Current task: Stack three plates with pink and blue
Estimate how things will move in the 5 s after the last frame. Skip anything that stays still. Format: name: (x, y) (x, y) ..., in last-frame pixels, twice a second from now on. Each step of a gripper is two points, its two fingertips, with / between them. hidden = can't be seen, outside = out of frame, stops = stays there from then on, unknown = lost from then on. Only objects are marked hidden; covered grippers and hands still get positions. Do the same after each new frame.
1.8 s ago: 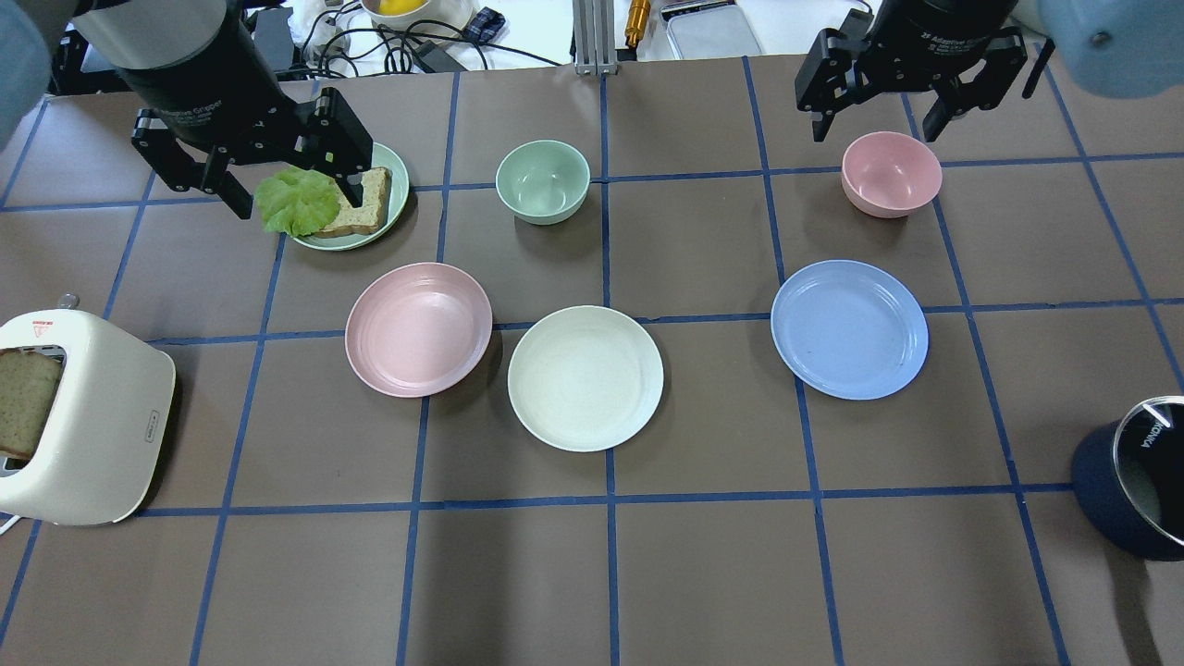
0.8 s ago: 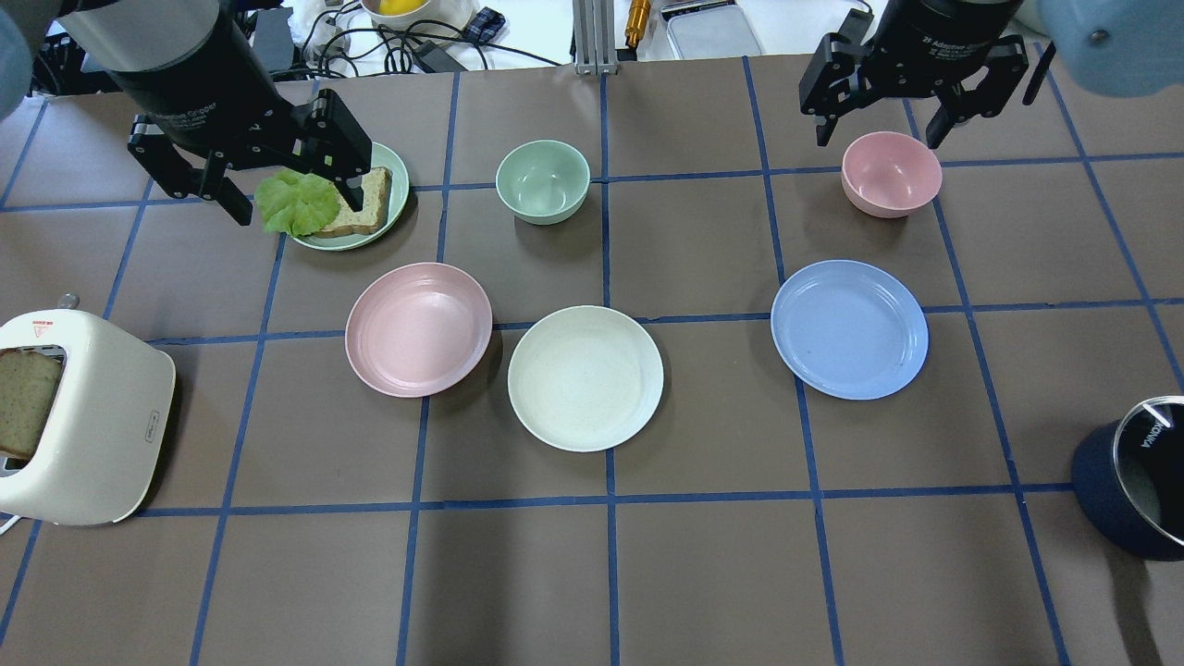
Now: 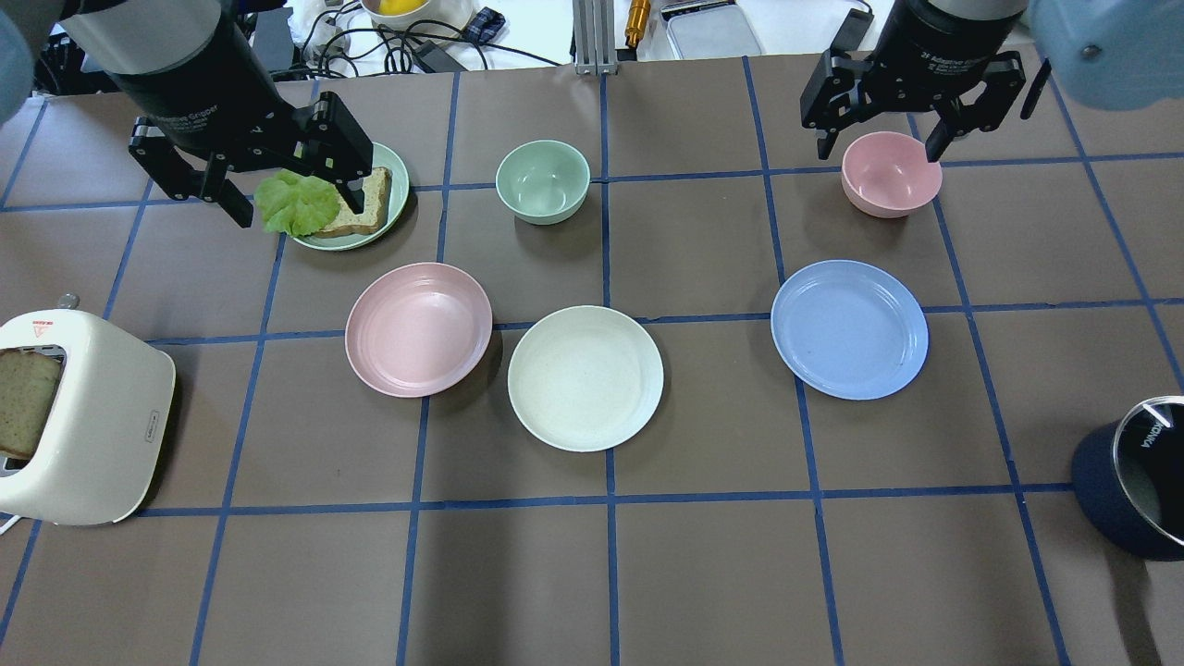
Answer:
pink plate: (418, 329) (418, 329) (418, 329) (418, 329) (418, 329) (420, 329) (418, 322) (410, 305) (469, 315) (544, 346) (581, 369)
robot's left gripper: (255, 219)/(357, 206) (271, 223)/(370, 210) (331, 242)/(416, 232) (406, 276)/(476, 269) (439, 300)/(504, 294) (471, 315)/(515, 314) (490, 315)/(493, 315) (472, 289)/(475, 289) (541, 297)/(543, 297) (630, 345)/(632, 345) (657, 366)/(660, 366)
robot's right gripper: (826, 151)/(924, 155) (827, 153)/(925, 157) (865, 198)/(959, 205) (913, 256)/(996, 264) (907, 308)/(979, 318) (898, 330)/(964, 341) (889, 329)/(950, 340) (897, 339)/(923, 345) (912, 336)/(915, 337) (924, 320)/(927, 320) (927, 313)/(930, 313)

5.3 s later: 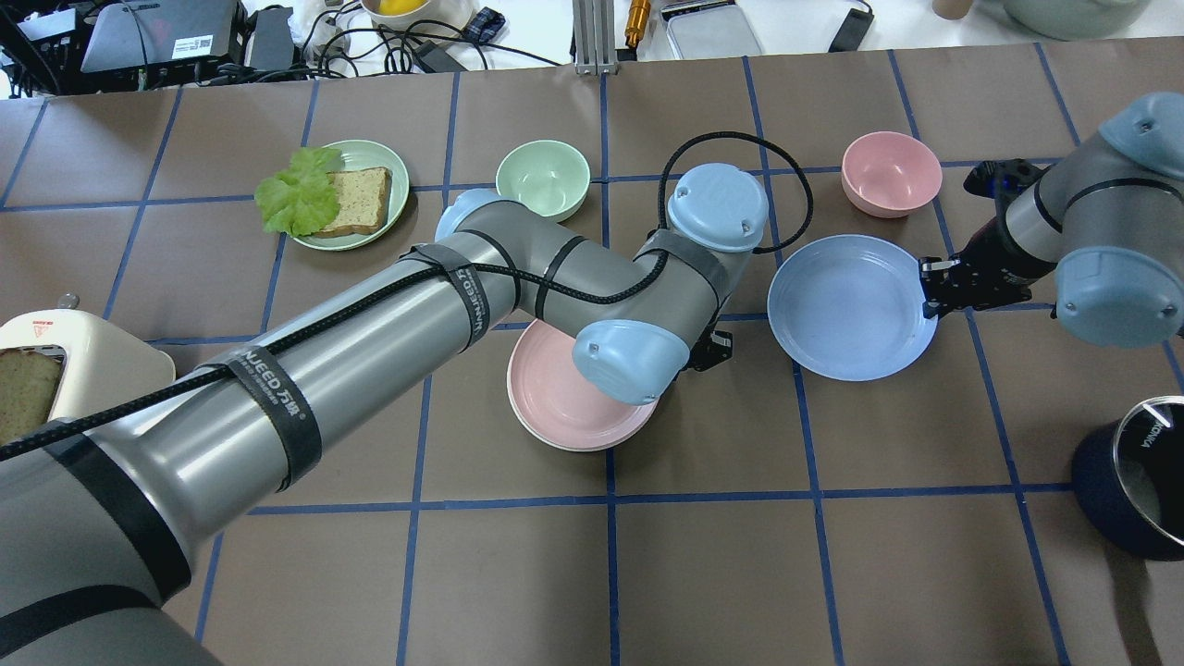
blue plate: (853, 307) (830, 299) (768, 296) (689, 306) (631, 341) (600, 357) (592, 364) (591, 370) stops
robot's left gripper: (645, 367)/(668, 370) (592, 312)/(664, 320) (484, 247)/(566, 246) (370, 232)/(465, 233) (328, 246)/(425, 243) (316, 257)/(413, 253) stops
robot's right gripper: (928, 311)/(931, 312) (912, 305)/(916, 306) (847, 305)/(851, 305) (767, 320)/(771, 321) (706, 355)/(709, 357) (674, 371)/(678, 372) (665, 377)/(668, 378) (658, 371)/(668, 374) (661, 311)/(703, 324) (734, 216)/(797, 228) (789, 160)/(880, 168)

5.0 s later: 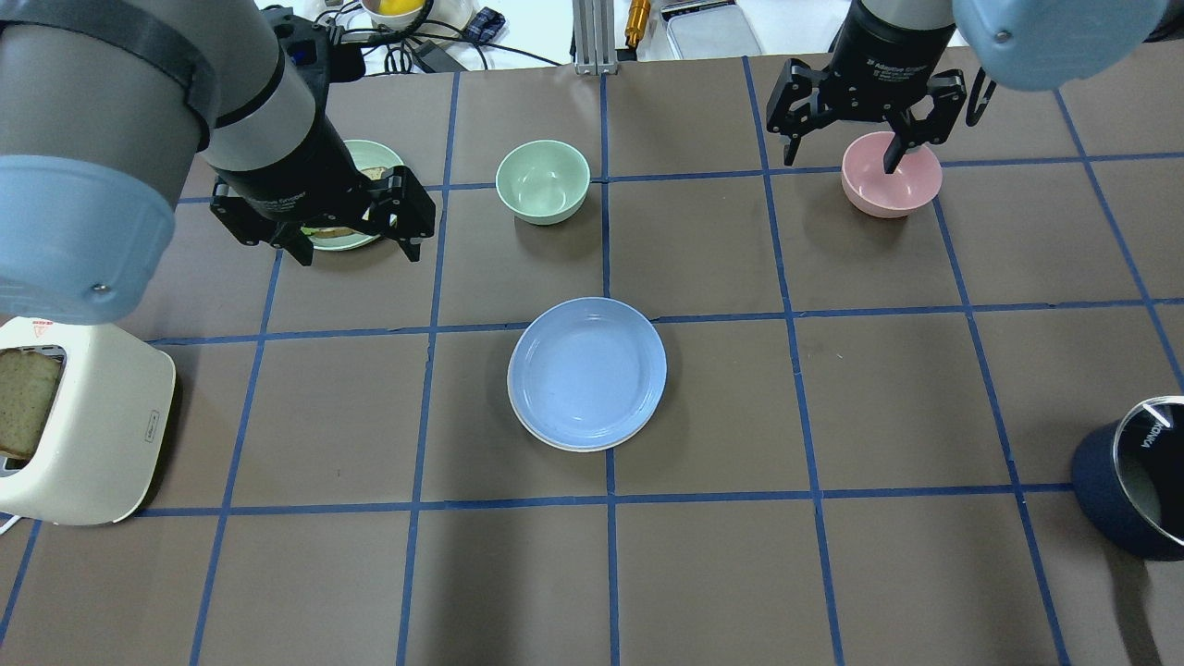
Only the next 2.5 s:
robot's left gripper: (315, 256)/(412, 252) (310, 250)/(409, 245) (306, 224)/(406, 218) stops
robot's right gripper: (792, 159)/(883, 167) (819, 154)/(913, 160) (820, 158)/(913, 164) stops

